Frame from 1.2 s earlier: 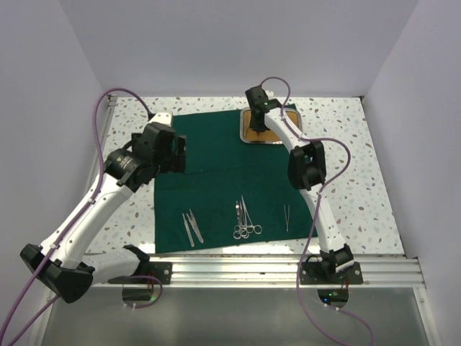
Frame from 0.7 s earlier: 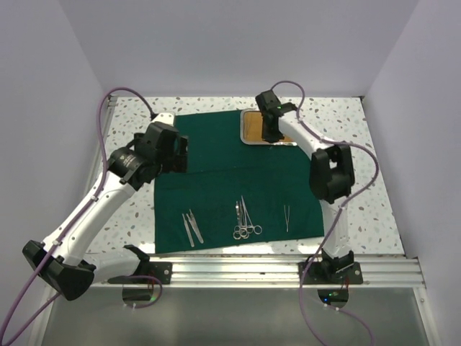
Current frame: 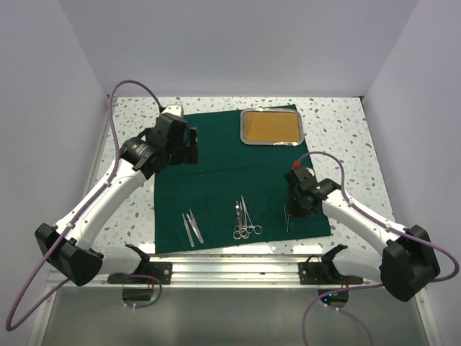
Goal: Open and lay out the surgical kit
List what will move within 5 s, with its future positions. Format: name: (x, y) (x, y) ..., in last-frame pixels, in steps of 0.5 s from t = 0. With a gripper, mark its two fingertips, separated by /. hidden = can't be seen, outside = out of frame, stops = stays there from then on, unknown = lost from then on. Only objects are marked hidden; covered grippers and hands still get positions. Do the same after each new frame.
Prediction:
thin metal tweezers: (245, 127) (245, 127) (245, 127) (245, 127) (245, 127) (247, 129) (251, 132) (260, 135) (284, 168) (296, 219) (295, 221)
robot's left gripper: (164, 155)/(193, 155) (168, 157)/(196, 156) (162, 157)/(191, 155) (153, 166)/(182, 166) (154, 168)/(182, 171) (153, 168)/(182, 171) (154, 167)/(183, 171) (155, 166)/(184, 170) (160, 164)/(189, 166) (172, 163)/(200, 163) (173, 164)/(201, 162)
robot's right gripper: (291, 215)/(291, 215) (280, 212)/(303, 215) (243, 134)/(265, 137) (244, 120)/(260, 123) (244, 131)/(258, 133) (247, 132)/(252, 133) (250, 133)/(250, 133) (263, 140)/(263, 140) (286, 170)/(286, 170) (294, 228)/(294, 228) (282, 218)/(306, 224)

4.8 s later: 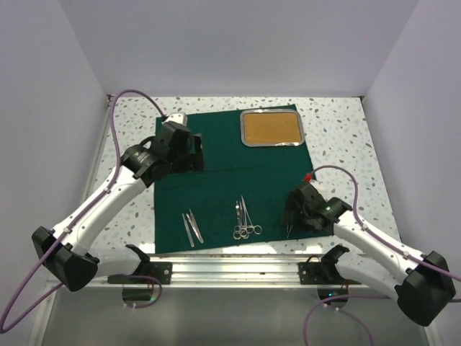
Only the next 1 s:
robot's left gripper: (174, 164)/(202, 162) (172, 160)/(200, 160) (156, 147)/(186, 148)
robot's right gripper: (283, 222)/(304, 227) (290, 185)/(315, 188) (320, 186)/(344, 189)

